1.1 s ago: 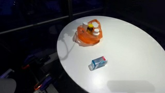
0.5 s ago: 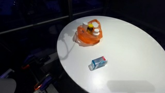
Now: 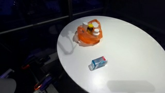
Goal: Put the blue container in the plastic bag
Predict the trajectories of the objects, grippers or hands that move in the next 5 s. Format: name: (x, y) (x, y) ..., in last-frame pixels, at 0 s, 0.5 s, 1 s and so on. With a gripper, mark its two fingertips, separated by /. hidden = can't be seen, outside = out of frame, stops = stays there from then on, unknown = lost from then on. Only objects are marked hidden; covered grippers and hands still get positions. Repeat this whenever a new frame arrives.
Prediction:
gripper: outside outside outside outside (82, 11)/(77, 3) (88, 21)/(83, 12) (87, 21)/(83, 12) (95, 30)/(91, 20) (100, 46)/(96, 36) (102, 56)/(97, 46) (101, 65)/(97, 54)

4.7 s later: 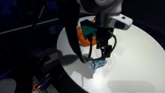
blue translucent container: (99, 63) (99, 63) (100, 63) (102, 58) (102, 41) (99, 33) (95, 29) (91, 26) (89, 27) (88, 29) (88, 31)
gripper: (102, 60)/(98, 49) (101, 67)/(97, 56) (100, 68)/(97, 60) (102, 61)/(100, 57) (104, 43)/(102, 39) (99, 29)/(97, 26) (95, 24)/(94, 21) (91, 27)/(91, 23) (89, 29)/(89, 26) (87, 32)/(88, 25) (87, 33)/(88, 25)

